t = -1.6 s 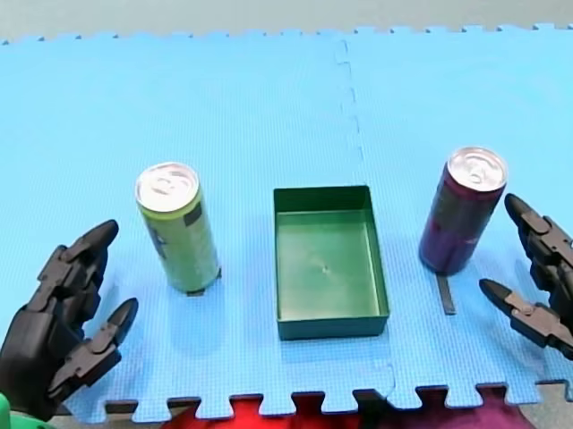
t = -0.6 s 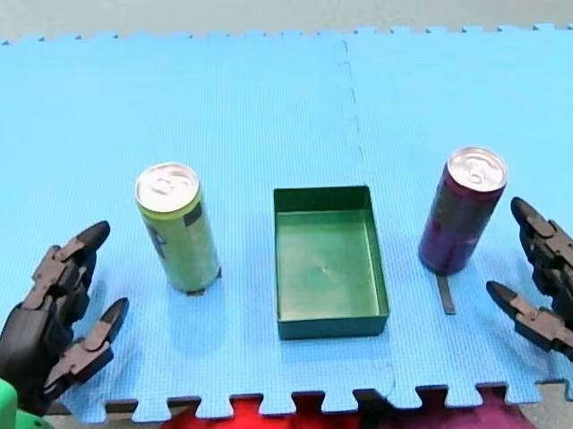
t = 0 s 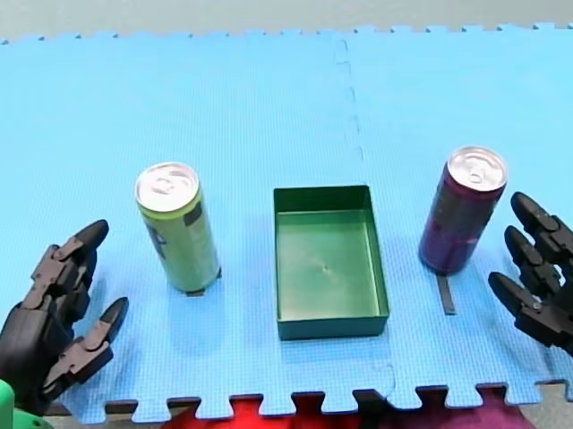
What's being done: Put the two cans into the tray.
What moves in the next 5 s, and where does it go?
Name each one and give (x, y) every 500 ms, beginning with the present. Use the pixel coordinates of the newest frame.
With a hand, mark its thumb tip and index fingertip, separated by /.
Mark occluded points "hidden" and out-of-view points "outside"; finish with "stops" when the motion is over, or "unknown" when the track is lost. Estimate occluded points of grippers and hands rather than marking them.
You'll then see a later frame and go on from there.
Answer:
right hand: (492, 276)/(515, 195) (485, 269)/(521, 181) (478, 265)/(525, 169) (468, 278)/(522, 168) (463, 277)/(516, 166) (452, 270)/(505, 156) (444, 267)/(496, 151) (433, 260)/(482, 141) (426, 257)/(477, 137) (423, 253)/(475, 134) (423, 248)/(472, 132)

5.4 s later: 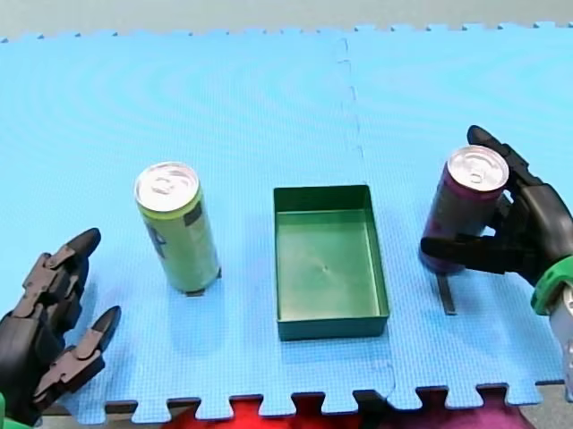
purple drink can: (462, 211) (462, 211) (464, 209) (465, 207) (473, 201) (457, 172) (455, 153) (440, 139) (414, 143) (393, 146) (372, 152)
right hand: (424, 244)/(471, 130) (424, 240)/(470, 127) (420, 236)/(459, 142) (417, 232)/(448, 158) (423, 221)/(460, 153) (403, 198)/(439, 123) (398, 187)/(433, 105) (382, 177)/(414, 89) (359, 181)/(389, 93) (339, 185)/(367, 97) (320, 192)/(345, 103)

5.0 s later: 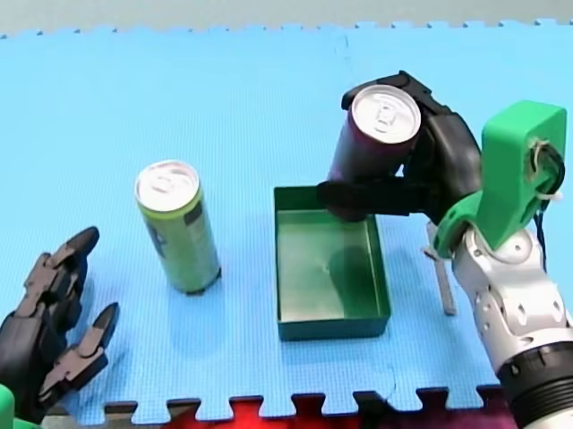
purple drink can: (372, 152) (363, 163) (355, 174) (349, 182) (348, 187) (351, 191) (353, 198) (354, 200) stops
left hand: (116, 305)/(96, 230) (115, 306)/(93, 231) (113, 308)/(91, 232) (110, 308)/(88, 232) (108, 311)/(86, 234) (106, 313)/(83, 236) (104, 312)/(81, 235) (104, 310)/(82, 233) stops
right hand: (320, 192)/(345, 103) (313, 201)/(337, 115) (306, 210)/(329, 127) (300, 216)/(324, 137) (301, 220)/(324, 141) (303, 226)/(325, 145) (306, 231)/(328, 152) (306, 233)/(329, 154) (305, 236)/(329, 157) stops

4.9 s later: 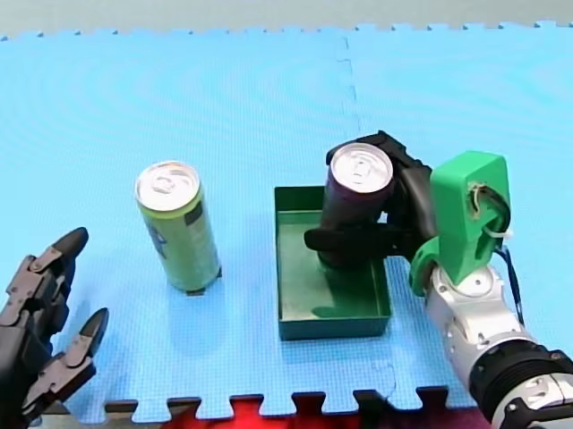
right hand: (307, 239)/(329, 159) (309, 235)/(329, 156) (308, 229)/(340, 134) (309, 227)/(346, 121) (321, 230)/(353, 123) (335, 234)/(362, 127) (344, 236)/(365, 130) (345, 237)/(367, 130) (355, 240)/(377, 134) (380, 238)/(400, 130) (412, 236)/(429, 150)

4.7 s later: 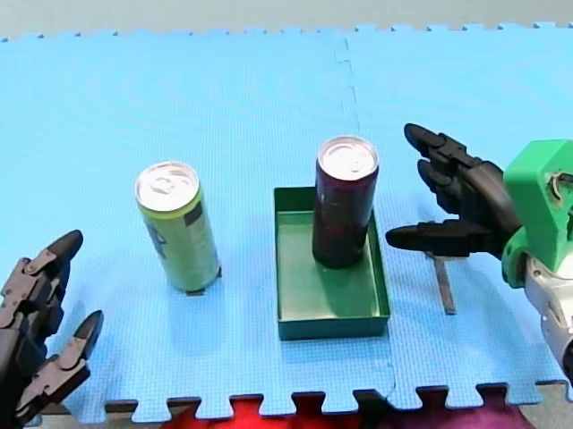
left hand: (100, 313)/(80, 233) (98, 312)/(77, 233) (96, 311)/(75, 232) (94, 300)/(70, 221) (93, 285)/(65, 208) (93, 271)/(61, 195) (103, 267)/(68, 188) (139, 292)/(94, 188) (156, 293)/(111, 182) (166, 286)/(124, 177) (175, 277)/(135, 172)
right hand: (389, 237)/(407, 129) (423, 236)/(439, 161) (455, 239)/(472, 196) (459, 251)/(479, 213) (457, 252)/(469, 205) (457, 253)/(461, 197) (463, 250)/(461, 194) (468, 249)/(464, 191) (469, 249)/(466, 190) (467, 251)/(466, 188) (467, 248)/(468, 185)

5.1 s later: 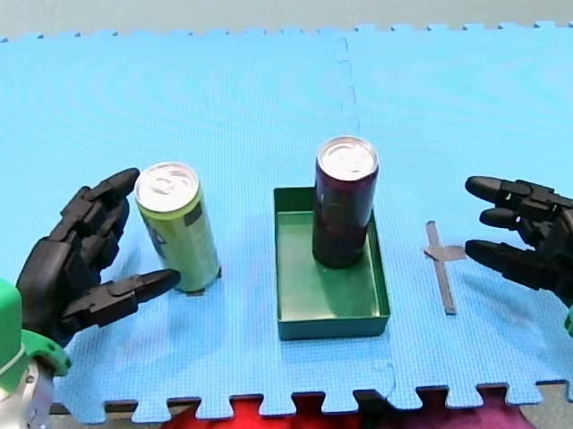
left hand: (177, 275)/(137, 172) (179, 274)/(141, 172) (180, 272)/(146, 172) (176, 269)/(141, 168) (176, 268)/(141, 164) (181, 262)/(147, 156) (187, 255)/(154, 148) (194, 248)/(162, 140) (204, 241)/(171, 133) (208, 239)/(178, 131) (203, 251)/(188, 149)
right hand: (467, 247)/(468, 183) (467, 246)/(468, 182) (467, 246)/(468, 181) (468, 245)/(469, 181) (469, 244)/(470, 181) (470, 244)/(471, 181) (472, 244)/(473, 180) (474, 243)/(475, 179) (477, 241)/(477, 178) stops

